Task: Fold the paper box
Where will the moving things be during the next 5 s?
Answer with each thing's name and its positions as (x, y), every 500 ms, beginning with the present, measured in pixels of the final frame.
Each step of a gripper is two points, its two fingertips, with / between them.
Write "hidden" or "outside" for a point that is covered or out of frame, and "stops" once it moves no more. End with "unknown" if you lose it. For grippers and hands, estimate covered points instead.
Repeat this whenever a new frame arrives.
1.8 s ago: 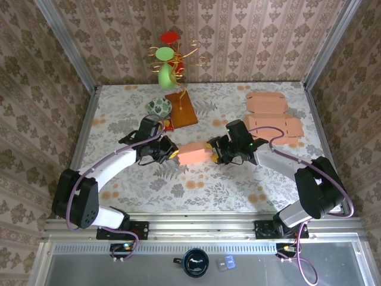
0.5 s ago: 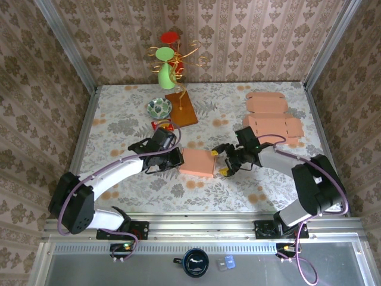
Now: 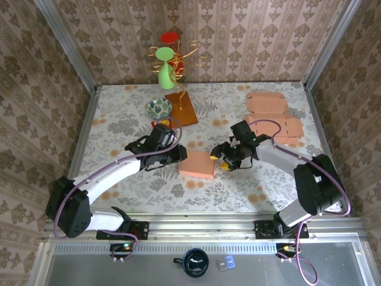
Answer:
closed pink paper box: (197, 164) (184, 163) (164, 161) (144, 162) (137, 163) stops
pink die-cut paper box blank: (271, 119) (271, 119) (271, 119) (271, 119) (271, 119) (271, 119) (267, 122) (251, 130) (221, 142) stops
robot's left gripper: (181, 156)/(185, 155) (172, 145)/(177, 145) (155, 151)/(159, 151) (145, 157)/(150, 157) (144, 154)/(160, 157) (176, 155)/(185, 155) (197, 157)/(205, 155) (196, 152)/(204, 149) (188, 162)/(195, 157) (197, 164)/(202, 157) (197, 162)/(200, 157)
robot's right gripper: (212, 158)/(220, 166) (204, 166)/(211, 170) (174, 162)/(180, 164) (150, 163)/(156, 164) (159, 156)/(169, 158) (250, 126)/(255, 135) (262, 126)/(266, 135) (235, 142)/(239, 151) (205, 156)/(210, 166) (222, 151)/(226, 163) (229, 158)/(233, 169)

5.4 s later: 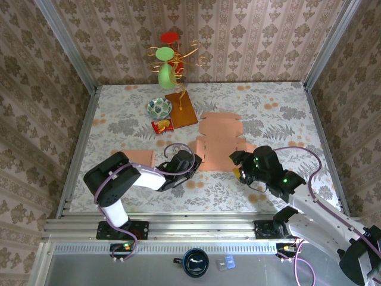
pink die-cut paper box blank: (221, 143) (221, 138) (222, 132) (221, 132) (222, 129) (229, 128) (237, 135) (234, 149) (228, 156) (224, 157) (223, 155)
robot's left gripper: (199, 160)/(200, 158) (202, 154)/(202, 153) (207, 144)/(207, 143) (207, 144)/(207, 143) (207, 144)/(207, 144) (204, 148)/(208, 142) (180, 149)/(187, 143) (174, 153)/(182, 149) (168, 157)/(175, 154) (168, 158)/(174, 156) (176, 156)/(182, 155)
robot's right gripper: (230, 157)/(234, 169) (230, 161)/(234, 174) (234, 150)/(236, 163) (231, 142)/(231, 150) (232, 141)/(232, 143) (235, 135)/(235, 136) (247, 121)/(247, 122) (238, 123)/(238, 123) (221, 133)/(221, 134) (217, 132)/(217, 132) (216, 138)/(216, 138)

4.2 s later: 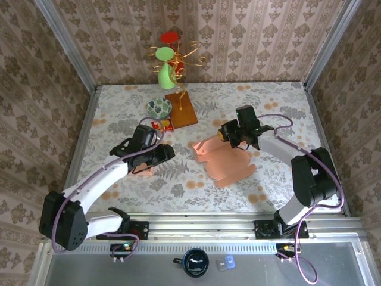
pink die-cut paper box blank: (225, 159) (224, 157) (223, 155) (221, 153) (222, 153) (222, 153) (223, 153) (223, 153) (220, 154) stops
robot's left gripper: (167, 157)/(173, 154) (170, 157)/(176, 156) (179, 155)/(185, 155) (179, 154)/(185, 154) (181, 156)/(188, 158) (187, 157)/(193, 161) (192, 154)/(197, 157) (196, 155)/(199, 157) (196, 155)/(200, 157) (195, 153)/(200, 155) (196, 150)/(200, 151)
robot's right gripper: (219, 133)/(219, 134) (216, 135)/(216, 135) (215, 136)/(215, 136) (214, 130)/(214, 131) (215, 133)/(215, 133) (215, 133)/(215, 133) (214, 133)/(214, 133) stops

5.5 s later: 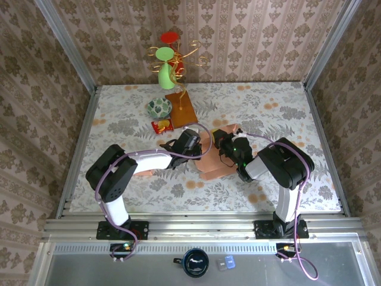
pink die-cut paper box blank: (217, 152) (216, 151) (212, 150) (213, 148) (217, 144) (221, 140) (222, 137) (224, 133) (226, 128) stops
robot's left gripper: (196, 148)/(198, 148) (197, 146)/(197, 146) (190, 145)/(191, 145) (191, 147)/(192, 147) (199, 147)/(200, 147) (205, 144)/(205, 144) (206, 144)/(206, 144) (208, 139)/(208, 139) stops
robot's right gripper: (212, 131)/(212, 131) (212, 130)/(212, 131) (220, 117)/(224, 130) (250, 122)/(256, 130) (243, 123)/(250, 131) (249, 130)/(255, 137) (248, 130)/(252, 139) (245, 125)/(248, 134) (243, 126)/(246, 135) (244, 120)/(246, 130) (241, 118)/(244, 127)

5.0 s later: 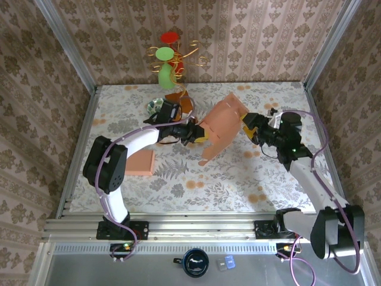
pink die-cut paper box blank: (223, 127) (218, 133) (216, 139) (214, 143) (214, 144) (215, 144) (218, 145) (223, 148) (227, 150) (226, 151) (225, 154)
robot's left gripper: (208, 137)/(208, 137) (201, 138)/(201, 138) (198, 144)/(198, 144) (198, 144)/(198, 144) (198, 144)/(198, 144) (198, 144)/(198, 143) (199, 143)/(199, 143) (201, 145)/(202, 145) (205, 145)/(205, 145) stops
robot's right gripper: (241, 118)/(244, 127) (253, 109)/(257, 114) (245, 115)/(249, 118) (236, 128)/(240, 129) (234, 130)/(238, 130) (232, 132)/(237, 131) (231, 132)/(236, 131) (239, 134)/(240, 134) (243, 135)/(244, 135) (241, 131)/(249, 131) (244, 131)/(246, 131)

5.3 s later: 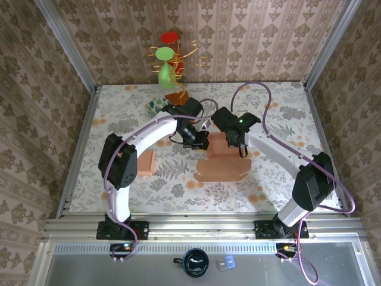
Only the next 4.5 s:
pink die-cut paper box blank: (224, 157) (222, 159) (221, 161) (220, 163) (220, 164) (219, 166) (218, 165) (217, 165) (215, 164) (214, 163)
robot's left gripper: (206, 150)/(206, 150) (205, 158)/(207, 158) (207, 158)/(209, 158) (208, 159)/(209, 159) (208, 162)/(210, 162) (208, 161)/(209, 161) (202, 161)/(208, 161) (199, 155)/(206, 155) (200, 151)/(207, 150) (202, 149)/(203, 149)
robot's right gripper: (244, 138)/(245, 138) (241, 148)/(242, 148) (241, 149)/(243, 149) (242, 149)/(243, 149) (241, 149)/(242, 149) (240, 149)/(241, 149) (239, 150)/(240, 150) (237, 149)/(239, 149) stops

